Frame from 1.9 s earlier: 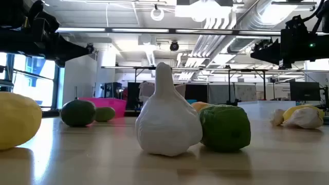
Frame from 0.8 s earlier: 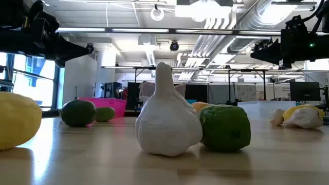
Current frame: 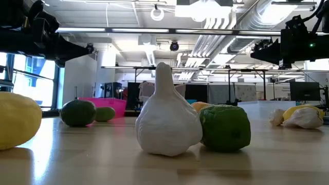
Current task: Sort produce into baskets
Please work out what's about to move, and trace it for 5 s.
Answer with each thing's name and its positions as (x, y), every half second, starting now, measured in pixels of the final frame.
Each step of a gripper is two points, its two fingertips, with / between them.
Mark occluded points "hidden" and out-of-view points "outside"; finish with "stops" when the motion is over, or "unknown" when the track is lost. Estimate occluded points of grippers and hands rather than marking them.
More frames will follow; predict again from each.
robot's left gripper: (89, 52)/(89, 52) (89, 48)/(89, 48) (89, 49)/(89, 49) (97, 44)/(97, 44) (125, 61)/(125, 61) (156, 72)/(156, 72) (173, 82)/(175, 79) (177, 84)/(180, 82) (200, 91)/(198, 94) (193, 102)/(188, 109) (194, 112)/(188, 119)

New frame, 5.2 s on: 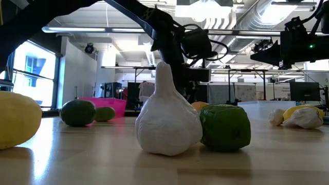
yellow lemon: hidden (193, 96) (182, 92) (167, 87) (153, 82) (149, 77) (145, 72) (151, 73) (163, 79) (175, 84) (175, 86)
robot's left gripper: (194, 115)/(188, 122) (195, 107)/(195, 109) (194, 67)/(199, 63) (172, 78)/(178, 75) (153, 85)/(159, 84) (155, 88)/(161, 87) (155, 77)/(161, 73) (131, 73)/(137, 70) (162, 77)/(168, 73) (177, 88)/(183, 84) (175, 90)/(181, 87)

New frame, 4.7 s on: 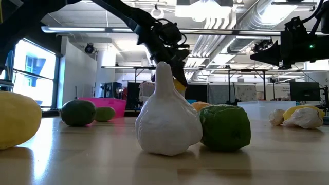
robot's left gripper: (179, 89)/(184, 86) (174, 90)/(180, 87) (176, 89)/(181, 86) (179, 95)/(184, 93) (179, 102)/(185, 101) (178, 102)/(185, 101) (181, 93)/(187, 92) (200, 68)/(200, 68) (221, 58)/(221, 58) (229, 71)/(229, 71) (219, 61)/(219, 61)
robot's right gripper: (251, 59)/(251, 59) (251, 59)/(251, 59) (251, 59)/(251, 59) (251, 59)/(251, 59) (251, 59)/(251, 59) (251, 59)/(251, 59) (251, 59)/(251, 59) (251, 59)/(251, 59) (251, 59)/(251, 59) (251, 59)/(251, 59) (252, 48)/(252, 48)

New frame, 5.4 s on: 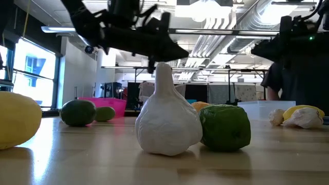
small beige garlic bulb: (278, 118) (278, 118) (278, 118) (277, 118) (275, 118) (265, 110) (254, 94) (261, 88) (266, 90) (265, 92) (257, 96)
robot's left gripper: (187, 54)/(187, 54) (156, 48)/(156, 48) (148, 54)/(148, 54) (147, 60)/(147, 60) (147, 61)/(147, 61) stops
robot's right gripper: (252, 54)/(252, 54) (255, 66)/(256, 68) (277, 87)/(279, 90) (279, 109)/(280, 108) (279, 118)/(281, 117) (272, 116)/(273, 118) (242, 83)/(247, 84) (266, 88)/(273, 88) (267, 89)/(275, 89) (258, 91)/(267, 91) (255, 95)/(263, 96)

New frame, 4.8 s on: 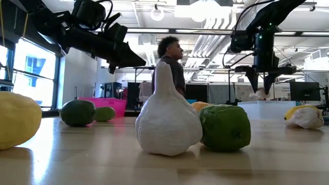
small beige garlic bulb: (261, 94) (252, 100) (258, 99) hidden hidden hidden hidden hidden hidden hidden hidden
robot's right gripper: (258, 93)/(266, 94) (252, 97)/(260, 99) (258, 98)/(267, 99) (256, 98)/(271, 99) (255, 88)/(262, 89) (241, 78)/(242, 78) (216, 82)/(216, 82) (213, 80)/(213, 80) (206, 71)/(206, 71) (209, 72)/(211, 77) (225, 79)/(234, 92)

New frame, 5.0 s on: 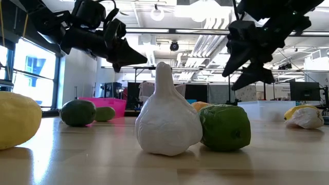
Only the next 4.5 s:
orange fruit: (200, 112) (200, 112) (200, 112) (198, 109) (187, 94) (181, 81) (182, 86) (183, 96) hidden hidden
robot's left gripper: (147, 61)/(147, 61) (147, 62)/(147, 62) (146, 64)/(146, 64) (145, 66)/(145, 66) (144, 68)/(144, 68) (144, 69)/(144, 69) (144, 69)/(144, 69) (144, 70)/(144, 70) (142, 75)/(142, 75) (140, 78)/(140, 78)
robot's right gripper: (225, 79)/(234, 92) (235, 64)/(251, 78) (202, 76)/(223, 87) (190, 108)/(214, 110) (185, 116)/(199, 118) (175, 79)/(183, 81) (176, 84)/(181, 84) (178, 99)/(180, 98) (176, 104)/(178, 103) (174, 104)/(176, 103)

